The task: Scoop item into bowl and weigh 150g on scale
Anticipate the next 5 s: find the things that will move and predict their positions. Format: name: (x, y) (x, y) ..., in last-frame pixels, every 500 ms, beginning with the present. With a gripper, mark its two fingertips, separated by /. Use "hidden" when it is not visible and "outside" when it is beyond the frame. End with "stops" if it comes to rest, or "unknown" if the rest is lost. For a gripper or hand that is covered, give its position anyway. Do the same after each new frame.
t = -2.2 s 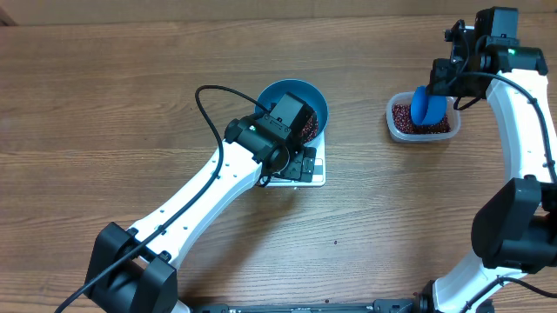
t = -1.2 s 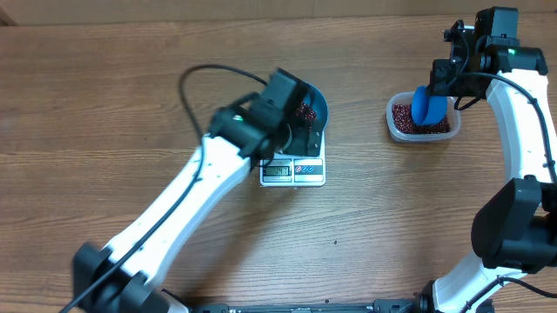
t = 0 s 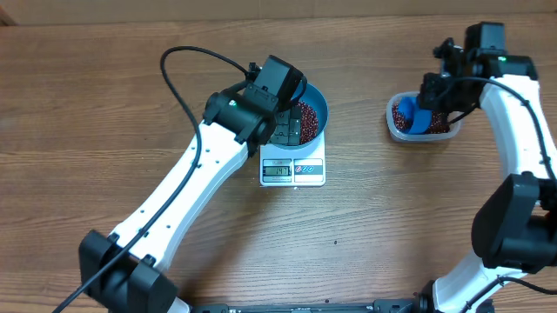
blue plastic scoop: (416, 115) (428, 113) (430, 108) (418, 115) (428, 114) (413, 81) (360, 69) (318, 78) (312, 78) stops
robot's left gripper: (242, 123)/(288, 126) (243, 126)/(288, 129) (246, 118)/(292, 120) (246, 118)/(292, 120) (246, 118)/(292, 120) (246, 118)/(292, 120) (246, 118)/(292, 120) (251, 127)/(296, 130) (261, 155)/(307, 168) (259, 177)/(303, 187) (256, 181)/(300, 189)
robot's right gripper: (421, 100)/(421, 100) (450, 99)/(450, 99) (438, 95)/(438, 95) (415, 101)/(415, 101) (428, 101)/(428, 101) (440, 69)/(440, 69) (363, 59)/(363, 59) (321, 69)/(321, 69) stops

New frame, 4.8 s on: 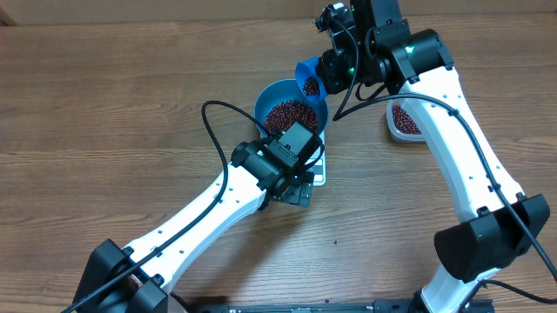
blue plastic scoop: (312, 77) (315, 77) (316, 76) (313, 76) (311, 76) (310, 76) (309, 76) (309, 76) (311, 73) (337, 70) (379, 76)
robot's right gripper: (320, 71)/(320, 71) (322, 70)/(322, 70) (313, 77)/(313, 77) (314, 75)/(314, 75) (314, 75)/(314, 75) (312, 77)/(312, 77) (311, 76)/(311, 76) (311, 75)/(311, 75) (312, 75)/(312, 75) (338, 62)/(338, 62) (404, 62)/(404, 62)

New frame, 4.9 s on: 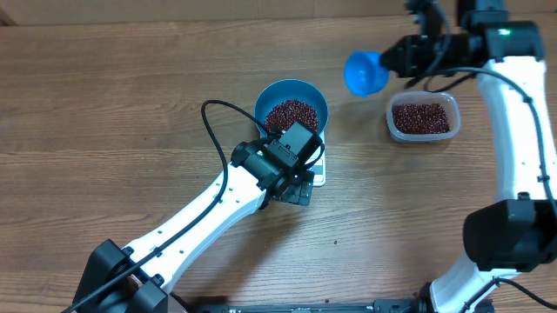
blue plastic scoop: (368, 72) (425, 91) (430, 113) (419, 115) (424, 100) (385, 83) (331, 75) (317, 76) (318, 74) (312, 76) (312, 76)
robot's right gripper: (387, 61)/(387, 61) (434, 80)/(434, 80) (432, 102)/(432, 102) (418, 107)/(418, 107) (440, 87)/(440, 87) (400, 69)/(400, 69) (337, 66)/(337, 66) (324, 71)/(324, 71) (318, 77)/(318, 77) stops

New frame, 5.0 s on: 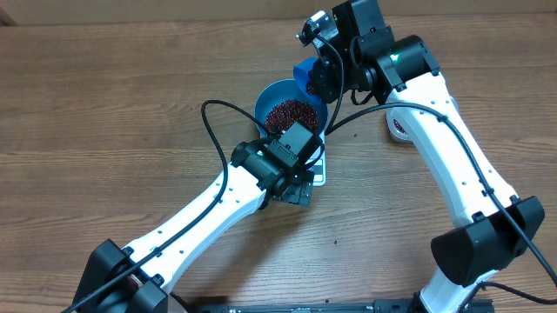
blue plastic scoop: (312, 76) (314, 75) (325, 73) (326, 72) (325, 73) (353, 77) (415, 83) (451, 93) (460, 96) (460, 94) (462, 90)
robot's right gripper: (316, 76)/(316, 76) (317, 74)/(317, 74) (334, 66)/(334, 66) (337, 64)/(337, 64) (336, 64)/(336, 64) (364, 67)/(364, 67) (432, 75)/(432, 75) (460, 81)/(460, 81) (455, 83)/(455, 83) (452, 81)/(452, 81) (455, 78)/(455, 78)

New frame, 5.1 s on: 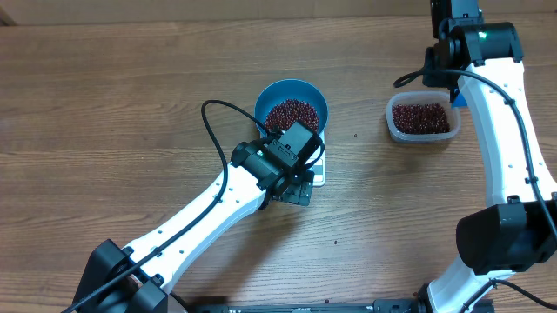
blue plastic scoop: (462, 89) (459, 86) (456, 84) (452, 82) (412, 80) (362, 79) (318, 80) (303, 93) (299, 97) (297, 101) (295, 105)
robot's left gripper: (256, 180)/(300, 189) (256, 180)/(300, 189) (256, 180)/(300, 189) (262, 153)/(306, 162) (168, 71)/(216, 60) (188, 124)/(236, 118) (233, 145)/(282, 154) (242, 167)/(287, 174) (245, 169)/(289, 174) (246, 171)/(289, 176) (248, 174)/(291, 179)
robot's right gripper: (455, 75)/(455, 75) (455, 70)/(455, 70) (449, 71)/(449, 71) (447, 70)/(447, 70) (424, 59)/(424, 59) (376, 44)/(376, 44) (325, 75)/(325, 75) (308, 90)/(308, 90) (304, 96)/(304, 96) (302, 98)/(302, 98) (301, 103)/(301, 103)

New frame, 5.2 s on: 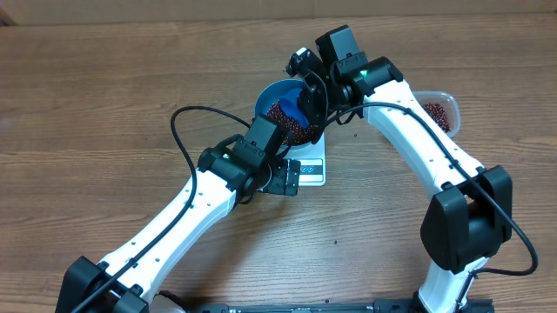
blue plastic scoop: (295, 106) (287, 116) (291, 109) (295, 101) (295, 97) (305, 85) (378, 65) (436, 86) (448, 96) (405, 93) (355, 90)
robot's right gripper: (302, 106)/(302, 106) (297, 110)/(297, 110) (319, 89)/(319, 89) (317, 89)/(317, 89) (317, 88)/(317, 88) (321, 76)/(321, 76) (422, 61)/(422, 61) (454, 81)/(454, 81) (445, 85)/(445, 85) (441, 82)/(441, 82) (384, 70)/(385, 70)

